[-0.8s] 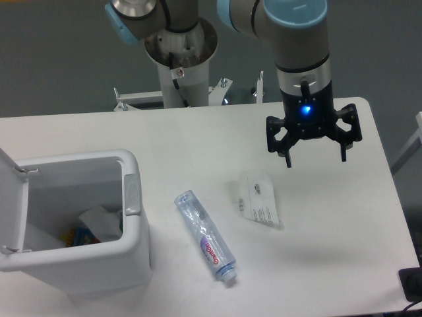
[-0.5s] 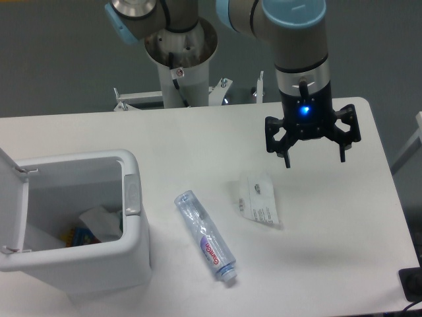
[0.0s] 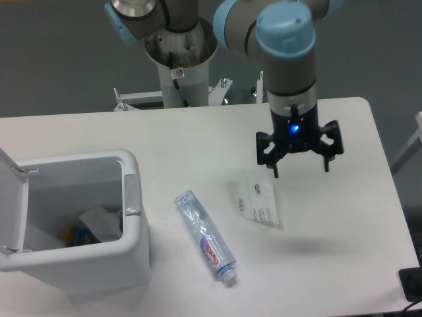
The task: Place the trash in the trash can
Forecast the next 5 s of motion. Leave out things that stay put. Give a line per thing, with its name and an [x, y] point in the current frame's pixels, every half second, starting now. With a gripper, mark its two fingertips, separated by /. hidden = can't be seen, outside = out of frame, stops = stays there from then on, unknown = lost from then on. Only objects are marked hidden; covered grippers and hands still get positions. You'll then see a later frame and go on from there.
white plastic packet: [259, 199] [259, 199] [259, 199] [259, 199] [249, 204] [264, 205] [218, 208] [124, 213] [87, 222] [92, 231] [92, 231]
gripper: [325, 167]/[279, 173] [284, 176]/[246, 178] [277, 183]/[242, 184] [278, 188]/[244, 190] [261, 193]/[260, 193] [261, 190]/[261, 190] [271, 198]/[271, 198] [146, 188]/[146, 188] [73, 186]/[38, 180] [183, 183]/[125, 182] [250, 232]/[210, 242]

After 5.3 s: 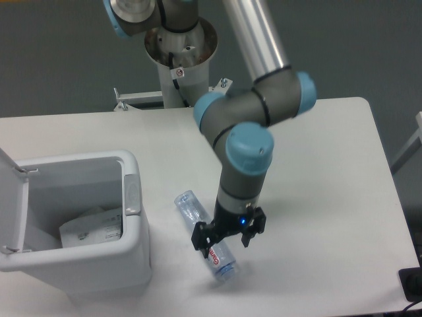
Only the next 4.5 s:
clear plastic bottle: [205, 236] [205, 236] [205, 236] [206, 236] [212, 233] [212, 233] [218, 241] [216, 248] [157, 225] [78, 224]
gripper: [241, 243]/[205, 253] [240, 252]/[205, 261] [238, 253]/[203, 262] [235, 255]/[205, 263] [233, 256]/[207, 263] [232, 257]/[209, 264] [235, 258]/[212, 265] [261, 284]/[229, 292] [207, 251]/[164, 250] [91, 247]/[37, 236]

